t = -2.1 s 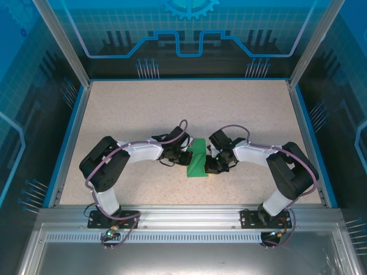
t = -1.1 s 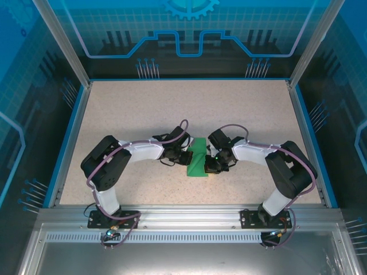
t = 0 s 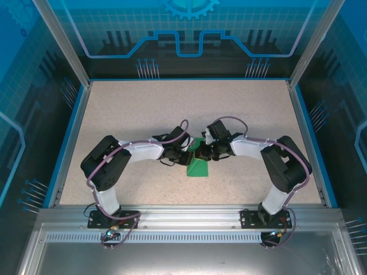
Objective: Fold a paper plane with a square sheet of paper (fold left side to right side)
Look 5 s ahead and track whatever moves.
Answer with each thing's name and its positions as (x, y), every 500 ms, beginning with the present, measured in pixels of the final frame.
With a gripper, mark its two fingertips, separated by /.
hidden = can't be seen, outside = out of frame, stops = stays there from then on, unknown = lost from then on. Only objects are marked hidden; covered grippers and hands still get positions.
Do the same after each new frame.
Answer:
robot's left gripper: (189, 161)/(189, 161) (189, 161)/(189, 161) (189, 161)/(189, 161) (187, 161)/(189, 162) (189, 163)/(192, 164) (193, 173)/(196, 173) (191, 173)/(194, 173) (189, 175)/(192, 175) (184, 180)/(185, 180) (189, 171)/(192, 171) (188, 174)/(190, 174)

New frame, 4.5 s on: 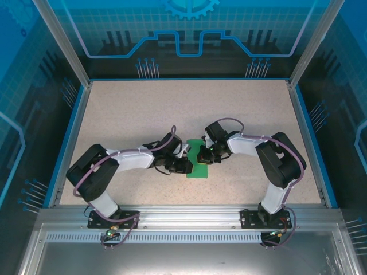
robot's right gripper: (199, 162)/(199, 162) (199, 160)/(199, 160) (195, 166)/(195, 166) (195, 166)/(195, 166) (201, 164)/(201, 164) (209, 159)/(209, 159) (208, 154)/(208, 154) (202, 162)/(202, 162) stops

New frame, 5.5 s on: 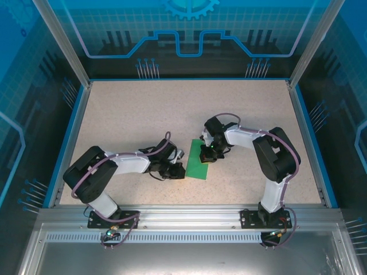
green paper sheet: (198, 159) (198, 159) (198, 159) (198, 158) (201, 141) (203, 115) (198, 102) (195, 108) (189, 127) (183, 145) (183, 155)
robot's left gripper: (183, 177)/(184, 177) (177, 168)/(184, 167) (181, 160)/(189, 159) (179, 156)/(188, 155) (174, 147)/(185, 145) (169, 121)/(179, 121) (184, 113)/(188, 114) (187, 114)/(187, 114) (181, 128)/(181, 128) (177, 147)/(177, 147) (178, 157)/(178, 157)
robot's right gripper: (203, 163)/(203, 163) (206, 152)/(215, 152) (204, 157)/(213, 159) (199, 159)/(207, 161) (199, 157)/(199, 157) (208, 116)/(208, 116) (199, 111)/(199, 110) (198, 113)/(198, 112) (225, 112)/(239, 112) (244, 125)/(258, 133) (245, 131)/(260, 139)

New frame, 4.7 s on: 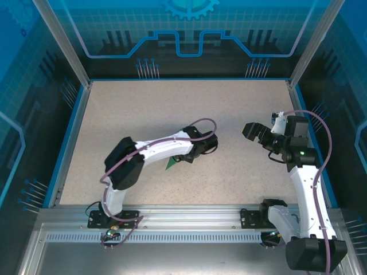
green paper sheet: (182, 152) (185, 157) (190, 159) stops
robot's left gripper: (176, 152)/(176, 152) (184, 160)/(185, 161) (193, 160)/(203, 162) (174, 152)/(184, 150) (172, 159)/(183, 155) (176, 162)/(185, 158) (180, 165)/(188, 161) (182, 165)/(187, 162) (184, 164)/(184, 164) stops
robot's right gripper: (244, 129)/(259, 137) (244, 132)/(260, 139) (239, 137)/(254, 145) (210, 153)/(220, 155) (189, 145)/(197, 146) (191, 147)/(198, 148) (191, 147)/(198, 148) (191, 147)/(198, 148) (191, 147)/(198, 147) (200, 148)/(214, 145) (199, 170)/(212, 159)

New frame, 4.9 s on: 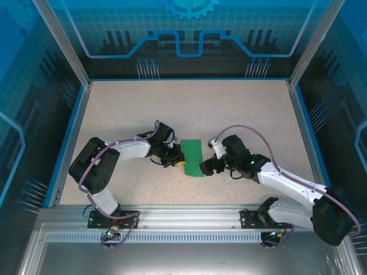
robot's left gripper: (184, 163)/(184, 163) (185, 162)/(185, 162) (186, 161)/(186, 161) (186, 162)/(186, 162) (176, 157)/(180, 155) (192, 146)/(194, 145) (194, 153)/(195, 152) stops
robot's right gripper: (201, 164)/(215, 155) (195, 185)/(203, 168) (186, 177)/(191, 164) (189, 169)/(189, 169) (191, 172)/(191, 172) (191, 171)/(191, 171) (193, 167)/(193, 167) (198, 165)/(198, 165) stops

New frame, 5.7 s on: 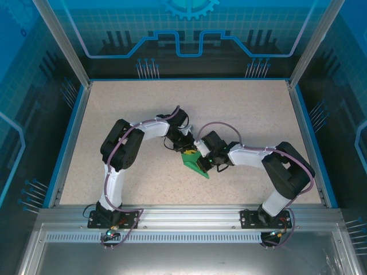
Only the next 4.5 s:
robot's left gripper: (193, 153)/(196, 152) (188, 149)/(190, 148) (192, 162)/(194, 161) (190, 167)/(191, 166) stops
robot's right gripper: (200, 164)/(200, 164) (199, 164)/(199, 164) (198, 164)/(198, 164) (198, 164)/(198, 164) (196, 163)/(200, 161) (198, 166)/(200, 165) (200, 175)/(200, 175) (202, 176)/(202, 176) (209, 182)/(209, 182) (203, 174)/(203, 174)

